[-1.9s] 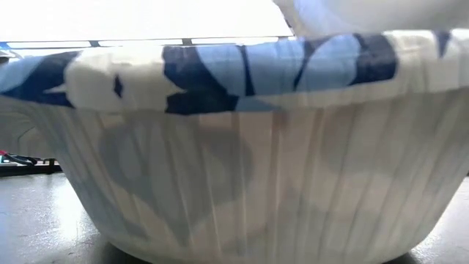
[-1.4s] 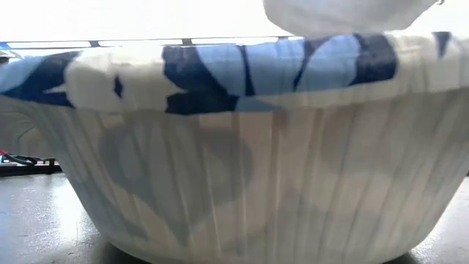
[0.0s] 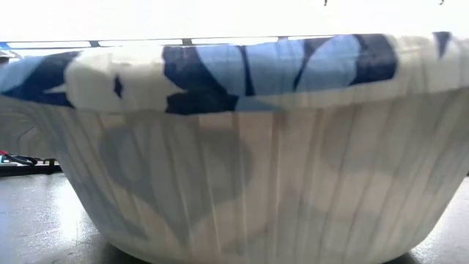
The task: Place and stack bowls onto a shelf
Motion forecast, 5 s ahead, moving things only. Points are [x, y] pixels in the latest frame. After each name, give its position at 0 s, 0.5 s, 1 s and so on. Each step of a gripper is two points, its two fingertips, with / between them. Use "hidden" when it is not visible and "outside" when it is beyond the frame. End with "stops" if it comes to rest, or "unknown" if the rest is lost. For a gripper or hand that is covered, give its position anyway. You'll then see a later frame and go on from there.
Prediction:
left gripper: outside outside outside [183, 84]/[188, 81] [183, 103]/[188, 100] [183, 118]/[188, 114] [184, 121]/[189, 118] [184, 125]/[190, 121] [182, 125]/[193, 122] [176, 118]/[194, 116] [171, 105]/[190, 103]

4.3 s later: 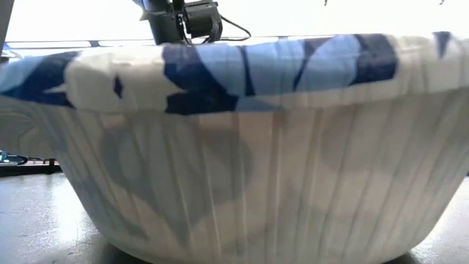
left gripper: [179, 123]/[195, 122] [173, 110]/[191, 109] [167, 97]/[188, 95] [161, 84]/[185, 82] [177, 100]/[202, 98] [193, 116]/[220, 114] [205, 131]/[234, 129] [205, 147]/[231, 145] [213, 145]/[218, 142] [205, 95]/[211, 92] [195, 20]/[200, 15]

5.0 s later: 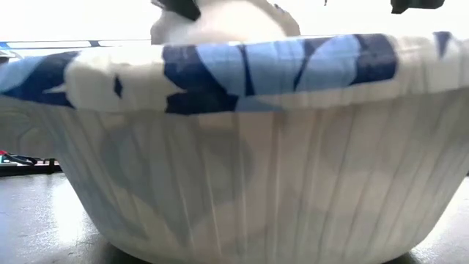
white bowl with blue patterned rim: [251, 145] [251, 145] [251, 145] [251, 145] [251, 145] [251, 145] [251, 145] [251, 145] [251, 145] [251, 145] [251, 118]
left gripper: [195, 20]/[200, 15] [181, 61]/[186, 57] [170, 96]/[175, 93] [171, 108]/[176, 104] [176, 108]/[182, 104] [168, 105]/[178, 101] [150, 113]/[165, 109] [158, 123]/[171, 120] [160, 114]/[174, 111] [160, 95]/[176, 92] outside
right gripper: [393, 13]/[399, 12] [391, 23]/[392, 17] [389, 30]/[386, 21] [387, 30]/[384, 21] [387, 30]/[383, 21] [387, 30]/[381, 21] [385, 30]/[378, 20] [382, 31]/[377, 20] [380, 30]/[380, 21] [365, 40]/[385, 36] [357, 64]/[379, 61]

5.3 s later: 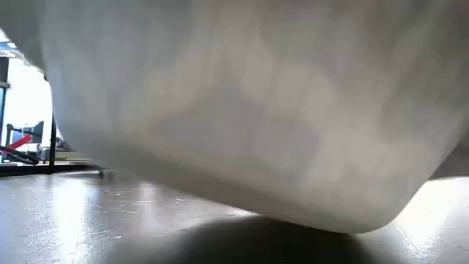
white bowl with blue patterned rim: [251, 92] [232, 114] [213, 136] [223, 128] [234, 129] [234, 100] [234, 47] [229, 17] [222, 17] [212, 36] [195, 69]
left gripper: outside outside [176, 77]/[193, 73] outside outside outside outside outside [214, 14]/[217, 9] [206, 32]/[209, 27] [189, 66]/[192, 61]
right gripper: [359, 81]/[370, 77] [354, 73]/[365, 73] [348, 66]/[359, 70] outside outside outside [270, 34]/[276, 37] [264, 27]/[270, 29] [263, 16]/[272, 19] [277, 6]/[289, 10] [297, 7]/[305, 10]

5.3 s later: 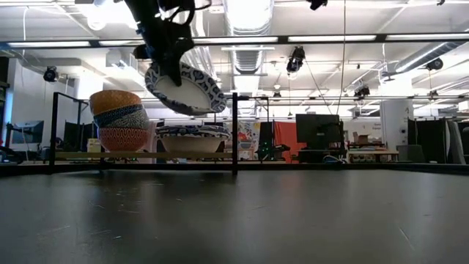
white bowl with blue patterned rim: [185, 88] [196, 105] [195, 112] [194, 120] [193, 135] stops
left gripper: [179, 86]/[182, 81] [185, 102]/[188, 98] [185, 111]/[188, 107] [182, 111]/[187, 109] [171, 103]/[180, 105] [172, 72]/[181, 69] [165, 33]/[173, 29] [166, 51]/[163, 40] [163, 89]/[161, 81] [152, 106]/[153, 103] [142, 115]/[143, 112]
right gripper: [310, 8]/[314, 10] [317, 26]/[322, 32] [318, 22]/[319, 35] [325, 35]/[323, 51] [331, 41]/[325, 57] [339, 44]/[327, 64] [342, 57]/[330, 74] [349, 71]/[337, 88] [347, 89]/[341, 98] [344, 96]/[341, 100] [344, 96]/[341, 100]

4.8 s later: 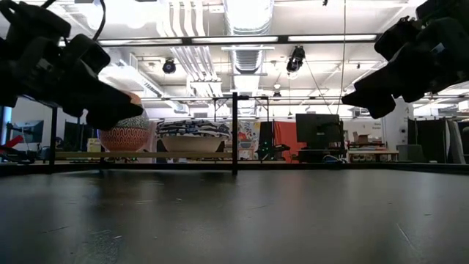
left gripper: [142, 113]/[144, 109] [140, 117]/[142, 113] [134, 108]/[135, 104] [126, 95]/[127, 89] stops
right gripper: [344, 96]/[341, 100] [344, 96]/[341, 100] [344, 96]/[341, 100] [344, 96]/[341, 100] [344, 96]/[341, 100] [344, 95]/[341, 99] [348, 61]/[340, 74] [351, 55]/[344, 70] [359, 50]/[355, 63] [363, 45]/[360, 57] [361, 50]/[360, 61]

